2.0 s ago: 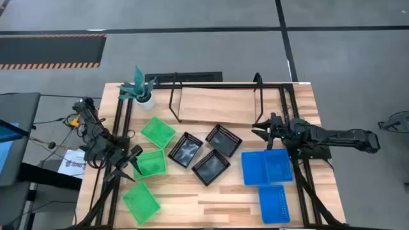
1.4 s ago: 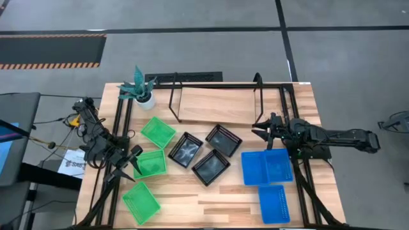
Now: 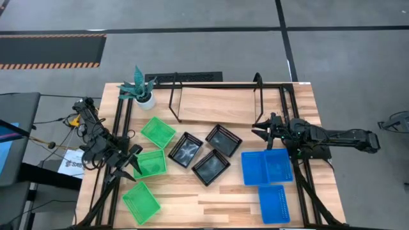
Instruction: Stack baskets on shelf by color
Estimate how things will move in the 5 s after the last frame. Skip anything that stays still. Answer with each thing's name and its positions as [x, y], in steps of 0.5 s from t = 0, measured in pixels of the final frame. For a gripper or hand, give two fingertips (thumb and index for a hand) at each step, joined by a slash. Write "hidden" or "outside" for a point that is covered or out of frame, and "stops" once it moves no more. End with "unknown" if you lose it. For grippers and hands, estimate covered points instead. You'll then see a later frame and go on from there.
robot's left gripper: [142, 175]/[136, 181] [142, 174]/[138, 180] [135, 175]/[130, 182] [119, 174]/[115, 181] [102, 192]/[101, 194] [130, 141]/[127, 149] [142, 119]/[142, 123] [149, 134]/[147, 139] [157, 152]/[155, 158] [158, 142]/[158, 149] [156, 139]/[157, 146]
robot's right gripper: [251, 131]/[252, 125] [251, 131]/[252, 125] [251, 130]/[252, 124] [253, 124]/[254, 118] [259, 117]/[262, 113] [256, 120]/[259, 116] [251, 121]/[255, 117] [244, 132]/[248, 127] [230, 138]/[234, 132] [201, 143]/[203, 134] [190, 143]/[192, 133]

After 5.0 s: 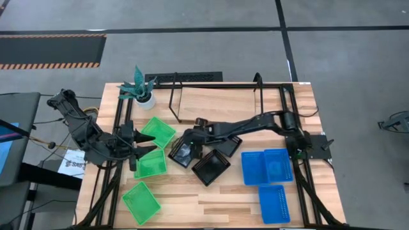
black plastic basket: [185, 150] [187, 148] [190, 151] [194, 131] [199, 107] [202, 104] [200, 103] [201, 102] [198, 103] stops
human hand: outside outside outside outside outside [224, 227]/[227, 223] [221, 226]/[224, 219] [231, 227]/[234, 221] [232, 228]/[234, 224] outside outside
robot's right gripper: [190, 143]/[192, 133] [194, 138]/[196, 130] [195, 137]/[195, 136] [196, 113]/[196, 113] [202, 93]/[202, 92] [203, 92]/[203, 92] [201, 90]/[201, 87] [207, 93]/[210, 84] [216, 101]/[220, 94] [202, 97]/[205, 90] [210, 106]/[214, 99]

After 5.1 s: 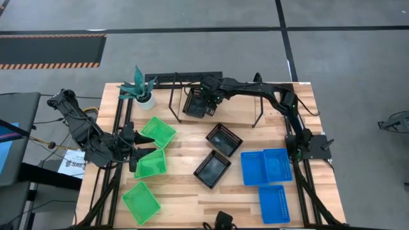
black plastic basket: [224, 140] [224, 140] [224, 140] [224, 140] [224, 140] [224, 139] [223, 139] [221, 134] [209, 113] [197, 92] [192, 85]
robot's right gripper: [209, 106]/[213, 99] [204, 98]/[208, 91] [206, 92]/[210, 85] [227, 123]/[230, 115] [239, 153]/[236, 144] [236, 156]/[232, 147] [233, 148]/[233, 147] [230, 151]/[230, 151] [205, 123]/[205, 123] [193, 99]/[193, 99] [188, 100]/[188, 100]

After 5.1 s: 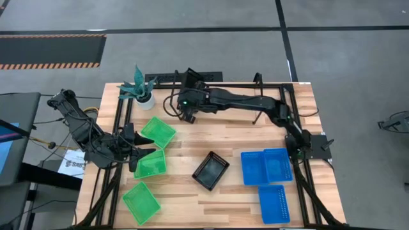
black plastic basket: [192, 85] [193, 89] [192, 95] [191, 98] [191, 99] [191, 99] [191, 99] [191, 99] [191, 99] [191, 99] hidden
black plastic basket: [211, 171] [211, 171] [211, 171] [211, 171] [211, 171] [211, 171] [211, 171] [211, 170] [210, 166] [206, 140] [200, 112]
robot's left gripper: [154, 142]/[156, 149] [154, 142]/[156, 150] [154, 142]/[156, 150] [154, 142]/[156, 150] [154, 145]/[155, 152] [154, 146]/[155, 153] [154, 149]/[155, 156] [154, 152]/[154, 159] [154, 151]/[154, 158] [154, 149]/[155, 157] [154, 148]/[155, 155]
robot's right gripper: [189, 100]/[189, 100] [190, 103]/[190, 103] [190, 107]/[191, 105] [189, 109]/[192, 103] [215, 140]/[216, 132] [204, 173]/[207, 165] [199, 185]/[202, 177] [201, 186]/[204, 179] [205, 181]/[205, 180] [202, 162]/[202, 162] [193, 112]/[193, 112]

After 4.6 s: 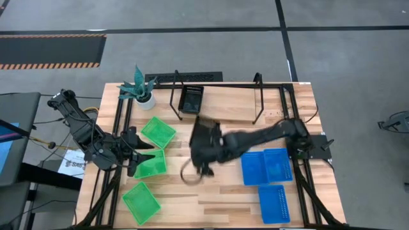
black plastic basket: [204, 134] [198, 107] [194, 87] [193, 91] [192, 96] stops
robot's right gripper: [200, 149]/[200, 149] [193, 107]/[193, 107] [189, 102]/[189, 101] [189, 105]/[189, 104] [190, 107]/[190, 105] [190, 109]/[191, 107] [186, 113]/[187, 105] [174, 141]/[170, 132] [171, 144]/[167, 136] [171, 140]/[169, 135] [172, 138]/[172, 138]

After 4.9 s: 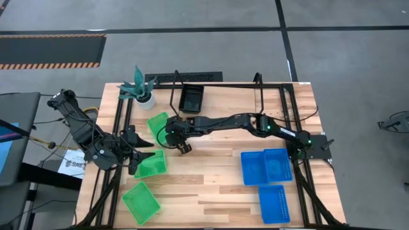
green plastic basket: [162, 129] [162, 130] [173, 119] [207, 97] [219, 94] [216, 99] stops
robot's right gripper: [172, 138]/[171, 137] [171, 142]/[171, 142] [176, 137]/[176, 137] [212, 110]/[213, 109] [221, 106]/[221, 106] [218, 113]/[218, 112] [219, 114]/[219, 112] [217, 115]/[218, 107] [194, 140]/[192, 130] [176, 154]/[171, 147] [169, 163]/[163, 157]

